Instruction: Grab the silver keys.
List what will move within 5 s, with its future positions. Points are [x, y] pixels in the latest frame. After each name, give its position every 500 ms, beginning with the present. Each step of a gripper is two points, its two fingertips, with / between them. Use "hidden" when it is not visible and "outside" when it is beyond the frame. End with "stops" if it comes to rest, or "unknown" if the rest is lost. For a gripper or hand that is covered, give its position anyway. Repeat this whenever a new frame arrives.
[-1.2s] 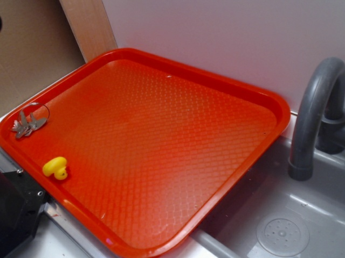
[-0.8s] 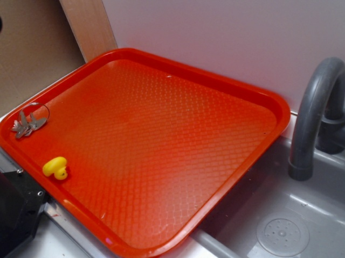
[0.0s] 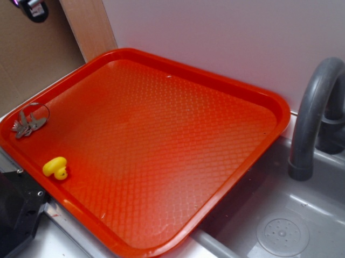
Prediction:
silver keys on a ring: [30, 123] [30, 123] [30, 123] [30, 123] [30, 123] [30, 123] [30, 123] [30, 123] [30, 123] [29, 122] [29, 98]
robot's right gripper: [24, 9]/[39, 20] [10, 43]/[27, 58] [13, 56]/[30, 73] [43, 102]/[56, 121] [50, 102]/[62, 120] [30, 86]/[42, 102] [22, 94]/[31, 112] [23, 99]/[33, 118] [34, 106]/[42, 121] [36, 113]/[39, 120] [27, 93]/[29, 99]

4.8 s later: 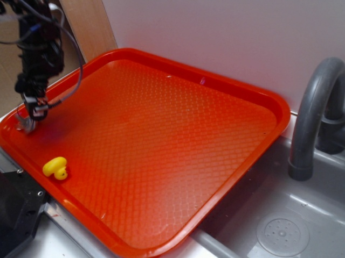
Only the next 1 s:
silver keys on a ring: [27, 119] [31, 66] [85, 48]
robot's right gripper: [35, 106]/[38, 113] [21, 64]/[23, 69] [81, 27]/[88, 30]

